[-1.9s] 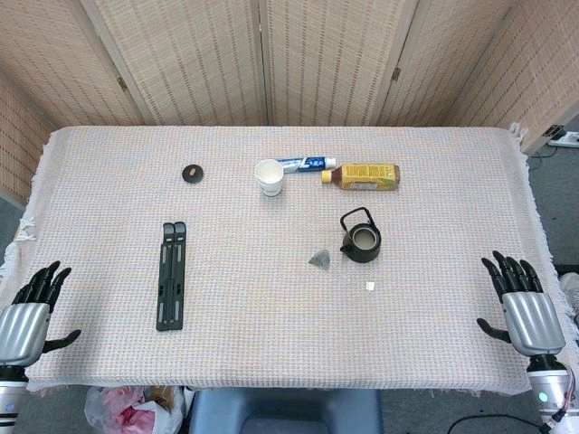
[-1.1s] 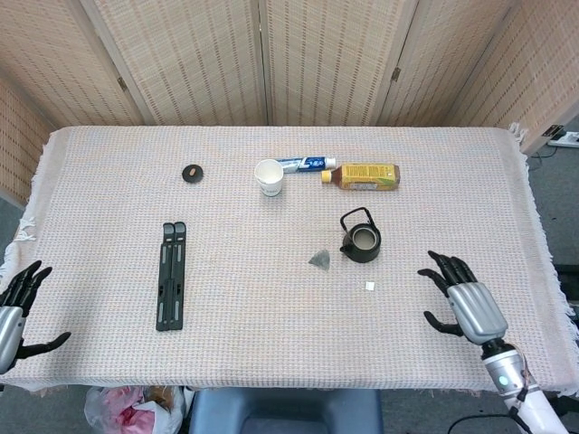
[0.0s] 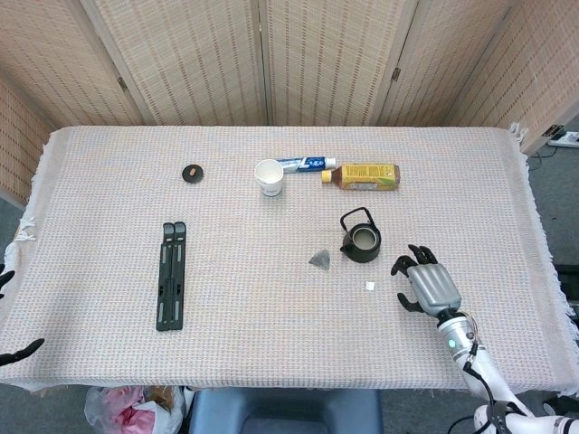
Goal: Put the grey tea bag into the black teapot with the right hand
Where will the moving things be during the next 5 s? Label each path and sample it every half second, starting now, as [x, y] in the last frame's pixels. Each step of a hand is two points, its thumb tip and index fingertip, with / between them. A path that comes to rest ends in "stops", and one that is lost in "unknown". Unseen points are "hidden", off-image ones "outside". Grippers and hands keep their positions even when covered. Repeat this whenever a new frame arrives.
left robot hand: [43, 340]/[14, 272] [40, 342]/[11, 273] [42, 350]/[19, 279] [42, 355]/[20, 284] [41, 358]/[19, 287] [40, 360]/[18, 288] [38, 360]/[17, 288] [36, 361]/[13, 288] [34, 361]/[10, 288] stops
right robot hand: [399, 295]/[393, 274] [390, 294]/[384, 276] [378, 294]/[374, 277] [377, 295]/[373, 279] [375, 295]/[372, 280] [375, 294]/[371, 280] [371, 292]/[369, 280] [369, 291]/[367, 280] stops

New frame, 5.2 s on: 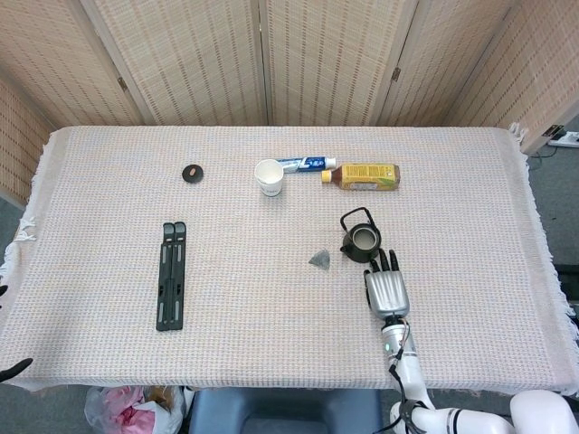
grey pyramid tea bag: [320, 260] [320, 260] [320, 257] [342, 258] [358, 249] [358, 236] [352, 230] [367, 242] [369, 240] [366, 237] [365, 237]
left robot hand: [32, 360]/[7, 287] [33, 357]/[8, 285] [37, 355]/[14, 284] [44, 349]/[24, 279] [48, 341]/[28, 272] [52, 335]/[33, 268] [53, 334]/[36, 266] [54, 333]/[36, 265] [53, 331]/[35, 264] [51, 327]/[31, 261] [49, 325]/[28, 259]
right robot hand: [367, 287]/[366, 282] [366, 284]/[365, 279] [366, 276]/[365, 271] [362, 247]/[361, 241] [364, 220]/[363, 214] [374, 210]/[373, 204] [379, 211]/[378, 205] [380, 212]/[379, 206] [378, 210]/[378, 205] [370, 205]/[369, 200] [361, 212]/[360, 206]

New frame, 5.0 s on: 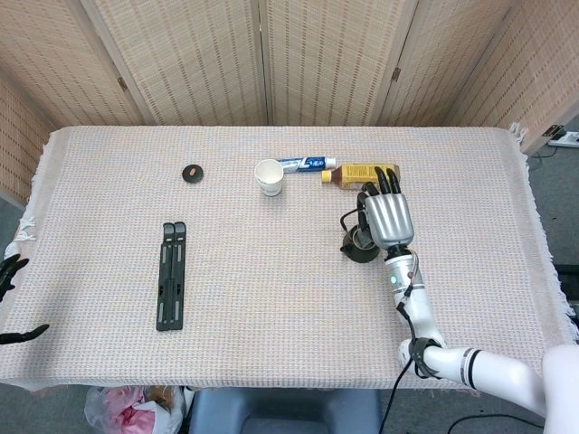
left robot hand: [49, 325]/[28, 259] [53, 328]/[35, 262] [58, 328]/[41, 262] [58, 327]/[40, 261] [56, 327]/[38, 261] [56, 326]/[39, 260] [55, 325]/[37, 260] [54, 325]/[35, 260] [57, 327]/[40, 261] stops
right robot hand: [361, 212]/[360, 206] [373, 234]/[364, 186] [402, 249]/[384, 218] [399, 269]/[385, 243] [386, 263]/[373, 242] [377, 259]/[365, 239] [376, 256]/[365, 237] [376, 258]/[365, 241] [385, 255]/[370, 234] [392, 266]/[376, 225] [436, 290]/[426, 238]

